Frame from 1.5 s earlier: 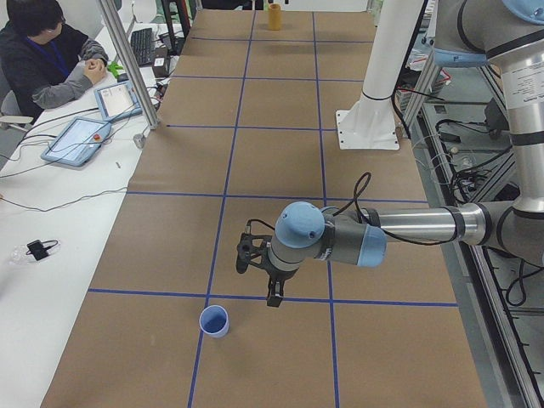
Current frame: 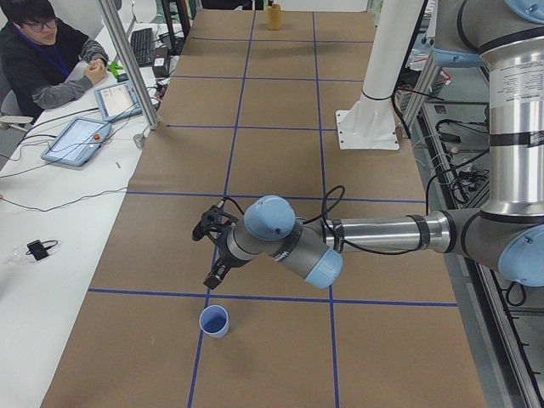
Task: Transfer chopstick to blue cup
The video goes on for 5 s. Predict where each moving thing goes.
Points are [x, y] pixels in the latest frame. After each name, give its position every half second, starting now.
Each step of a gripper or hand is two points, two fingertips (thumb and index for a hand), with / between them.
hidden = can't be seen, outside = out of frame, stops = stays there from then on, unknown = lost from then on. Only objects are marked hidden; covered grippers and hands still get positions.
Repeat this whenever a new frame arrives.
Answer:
blue cup: [214, 322] hidden hidden hidden hidden [214, 322] [213, 278] [211, 231] [218, 181] [237, 139] [250, 130]
left gripper: [209, 288]/[212, 282] [199, 323]/[202, 316] [188, 357]/[192, 351] [186, 371]/[190, 364] [194, 361]/[197, 354] [202, 351]/[204, 344] [201, 299]/[203, 293] [199, 244]/[201, 239] [210, 188]/[211, 185] [235, 144]/[236, 142] [249, 134]/[250, 131]

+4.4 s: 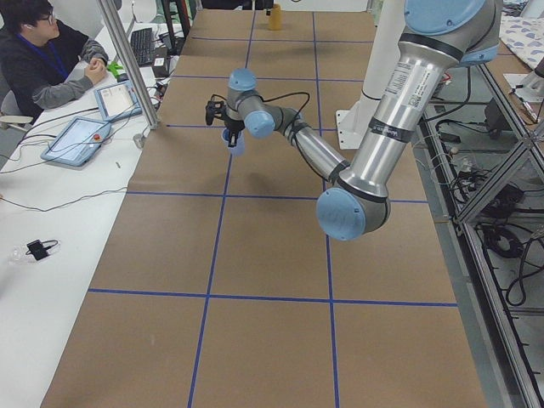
blue cup: [234, 142] [247, 133] [260, 123] [270, 116] stops
left gripper: [231, 147]/[232, 145] [245, 137]/[246, 134] [258, 127]/[260, 124] [269, 117]/[271, 115] [267, 114]/[269, 110] [265, 110]/[268, 106] [252, 131]/[256, 127] [220, 195]/[227, 192] [188, 259]/[197, 257] [186, 299]/[195, 297] [207, 320]/[213, 317]
right gripper: [268, 16]/[269, 14] [268, 16]/[269, 14] [268, 16]/[269, 14] [268, 16]/[269, 14] [268, 15]/[269, 14] [268, 15]/[269, 13] [268, 13]/[270, 11] [269, 9]/[270, 8] [269, 5]/[271, 4] stops

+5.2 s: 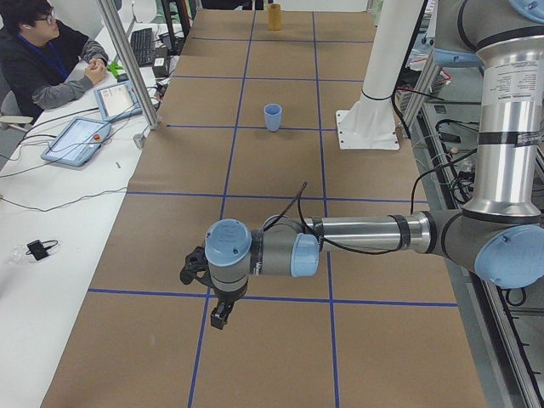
left gripper: [216, 328]/[221, 325] [220, 329]/[225, 325] [223, 329]/[228, 326] [225, 329]/[230, 326] [225, 330]/[230, 326] stops
hand on the left: [96, 63]/[104, 66] [96, 62]/[104, 65] [83, 52]/[92, 52] [48, 25]/[58, 18] [42, 28]/[50, 13] [48, 26]/[50, 18] [35, 20]/[41, 11] [20, 13]/[31, 4] [25, 6]/[34, 1] [34, 3]/[40, 0] [50, 15]/[56, 14]

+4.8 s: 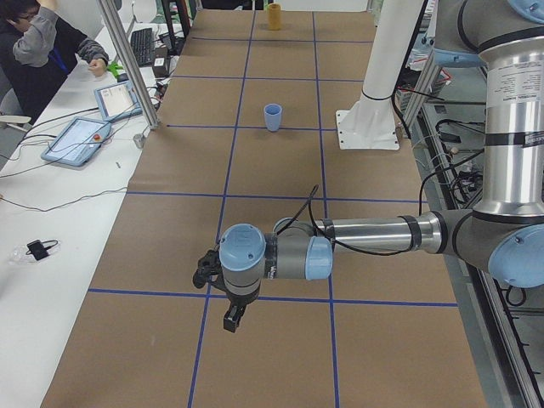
pink chopstick: hidden hidden [258, 12] [261, 32] [264, 58] [267, 68] [269, 78] [270, 87] [269, 93] [269, 99] [267, 103]
left gripper: [229, 331]/[233, 328] [229, 331]/[233, 328] [229, 331]/[234, 327] [230, 329]/[234, 325] [231, 326]/[235, 323] [237, 324]/[241, 320] [243, 321]/[246, 317] [248, 319]/[251, 315] stops
right gripper: outside outside outside outside [251, 41]/[253, 38] [252, 51]/[255, 48] [254, 62]/[256, 59] [255, 71]/[257, 68] [254, 78]/[257, 75] [253, 85]/[256, 81] [249, 81]/[251, 77]
hand on the left: [39, 2]/[45, 0] [64, 32]/[69, 32] [88, 61]/[93, 64] [94, 68]/[99, 72] stops

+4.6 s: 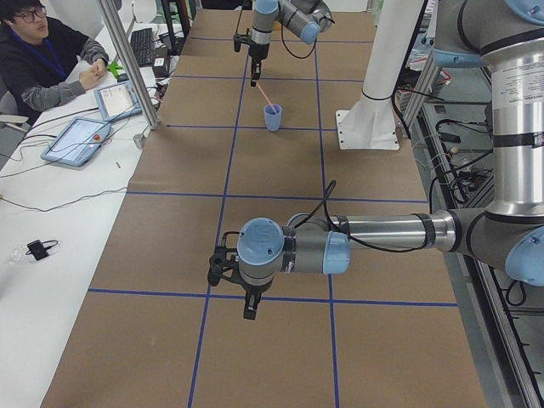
right gripper: [253, 87]/[256, 83] [247, 79]/[249, 75] [241, 71]/[242, 67] [242, 58]/[243, 54] [250, 41]/[252, 38] [259, 24]/[261, 22] [264, 14]/[266, 12] outside outside outside outside
hand on the right: [94, 65]/[99, 74] [94, 65]/[99, 74] [94, 65]/[99, 74] [94, 65]/[98, 74] [94, 65]/[98, 74] [94, 65]/[98, 74] [93, 65]/[96, 74] [91, 65]/[92, 73] [82, 66]/[83, 74] [65, 69]/[66, 76] [60, 70]/[62, 78]

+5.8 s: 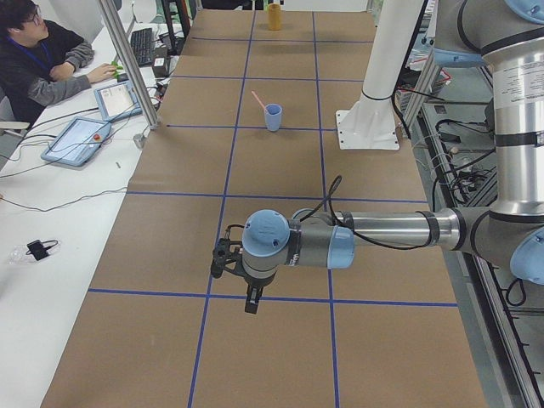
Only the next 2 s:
green plastic tool: [114, 68] [109, 68] [104, 68] stops
hand on the left: [109, 66]/[118, 67] [104, 66]/[113, 70] [99, 65]/[107, 72] stops

